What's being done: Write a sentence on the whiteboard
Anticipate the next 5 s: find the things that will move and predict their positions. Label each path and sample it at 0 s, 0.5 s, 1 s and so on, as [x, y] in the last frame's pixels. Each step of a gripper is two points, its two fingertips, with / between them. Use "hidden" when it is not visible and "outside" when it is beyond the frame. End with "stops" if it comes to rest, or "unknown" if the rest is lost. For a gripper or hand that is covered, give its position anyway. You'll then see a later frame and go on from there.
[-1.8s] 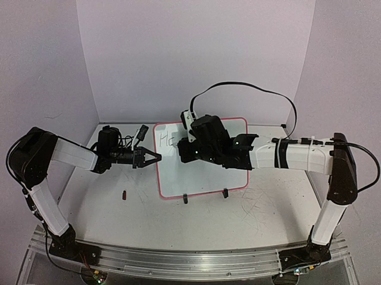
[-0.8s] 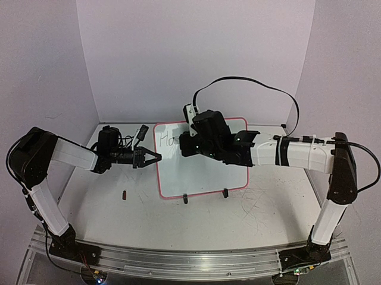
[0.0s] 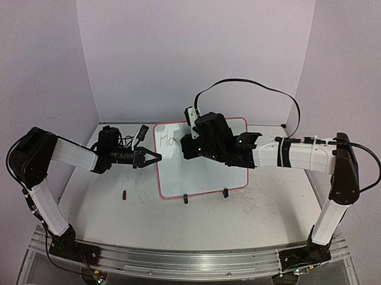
whiteboard marker: [185, 143] [185, 145] [191, 139] [197, 133] [196, 138] [189, 143] [186, 144] [188, 140] [189, 138] [188, 139] [188, 147]
robot's right gripper: [183, 141]/[185, 140] [183, 143]/[185, 142] [183, 143]/[185, 143] [196, 129]/[198, 129] [193, 138]/[195, 137] [194, 136]/[195, 136] [185, 142]/[187, 141] [186, 141]/[188, 140] [186, 137]/[188, 137] [186, 138]/[188, 137] [186, 141]/[188, 141]

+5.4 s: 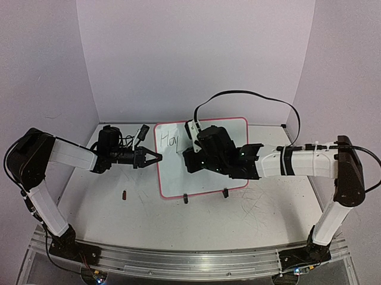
whiteboard marker: [187, 154] [188, 145] [188, 139] [188, 138] [188, 139] [191, 139] [193, 141] [192, 142] [192, 140] [196, 137] [195, 138]
robot's right gripper: [185, 153]/[187, 153] [186, 145]/[187, 145] [187, 135]/[189, 135] [186, 137]/[188, 137] [186, 138]/[188, 137] [189, 138]/[191, 137] [191, 140]/[193, 139] [189, 141]/[191, 141] [188, 141]/[190, 141] [195, 138]/[197, 138] [193, 136]/[195, 136]

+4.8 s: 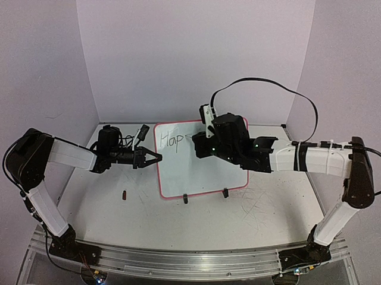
whiteboard marker: [196, 138] [195, 137] [195, 138] [195, 140] [194, 147] [194, 149] [197, 139] [195, 136] [195, 136] [196, 137] [197, 139]
robot's right gripper: [194, 138]/[196, 137] [193, 136]/[195, 136] [193, 138]/[195, 137] [193, 138]/[195, 138] [192, 147]/[194, 147] [192, 152]/[194, 152] [194, 140]/[196, 140] [193, 134]/[195, 133] [193, 136]/[195, 136] [194, 136]/[196, 136] [197, 139]/[199, 139]

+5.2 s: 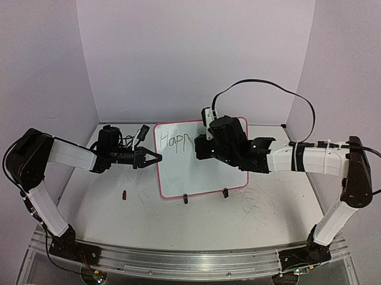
robot's right gripper: [197, 140]/[199, 140] [193, 142]/[195, 142] [204, 137]/[206, 137] [204, 137]/[206, 137] [201, 143]/[203, 143] [199, 137]/[201, 137] [198, 132]/[200, 132] [199, 133]/[201, 133] [199, 135]/[201, 135] stops

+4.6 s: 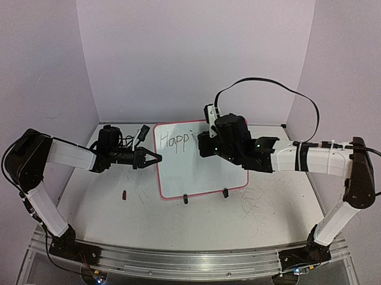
whiteboard marker: [202, 137] [202, 139] [202, 141] [204, 138] [205, 135] [205, 140] [206, 140] [207, 136] [208, 138] [209, 141] [212, 139]
robot's right gripper: [200, 137]/[202, 136] [200, 138]/[202, 138] [200, 143]/[202, 143] [202, 137]/[204, 137] [204, 135]/[206, 135] [204, 142]/[206, 141] [203, 139]/[205, 139] [205, 135]/[207, 135] [207, 136]/[209, 136] [207, 143]/[209, 143] [210, 137]/[212, 137]

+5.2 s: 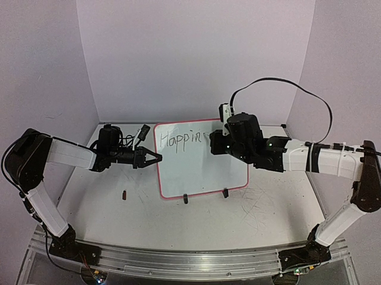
whiteboard marker: [213, 136] [211, 138] [214, 137] [214, 137] [212, 137] [211, 139] [218, 138] stops
robot's right gripper: [211, 136]/[213, 136] [210, 138]/[212, 138] [213, 136]/[215, 136] [213, 136]/[215, 136] [210, 136]/[212, 136] [209, 141]/[211, 141] [214, 140]/[216, 140] [219, 135]/[221, 135] stops

